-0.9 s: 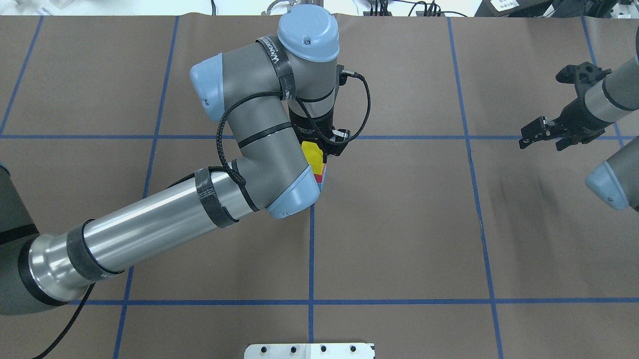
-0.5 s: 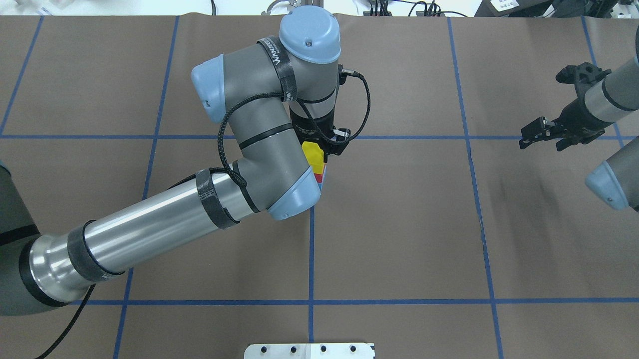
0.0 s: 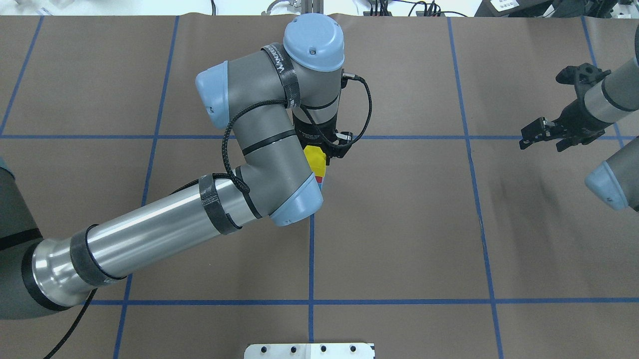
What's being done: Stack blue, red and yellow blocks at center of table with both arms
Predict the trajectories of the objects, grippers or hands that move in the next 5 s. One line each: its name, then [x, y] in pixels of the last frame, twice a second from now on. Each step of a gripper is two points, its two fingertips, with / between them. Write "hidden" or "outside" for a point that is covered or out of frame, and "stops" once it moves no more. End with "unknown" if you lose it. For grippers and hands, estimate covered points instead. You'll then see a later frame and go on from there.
robot's left gripper: [305, 159]/[328, 163] [306, 159]/[329, 163] [304, 158]/[327, 161] [304, 157]/[327, 161] [303, 157]/[327, 161] [295, 153]/[336, 160] [283, 149]/[324, 156] [163, 152]/[204, 163] [27, 149]/[66, 159] outside outside
robot's right gripper: [522, 146]/[557, 148] [523, 147]/[557, 148] [523, 147]/[557, 149] [523, 147]/[557, 149] [523, 147]/[557, 149] [523, 148]/[558, 150] [523, 148]/[558, 150] [531, 149]/[566, 151] [557, 145]/[593, 149] [592, 139]/[628, 144] [619, 141]/outside

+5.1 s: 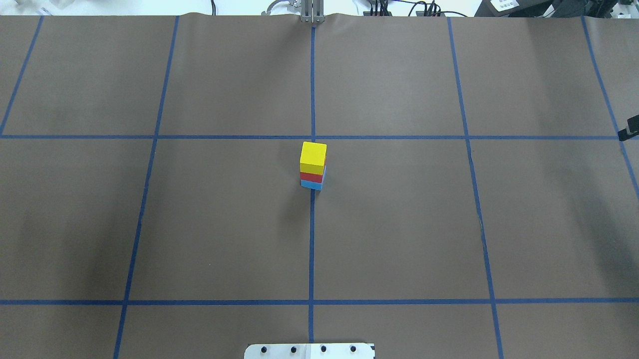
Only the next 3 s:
robot's right gripper: [621, 138]/outside [627, 136]/outside outside outside outside outside outside

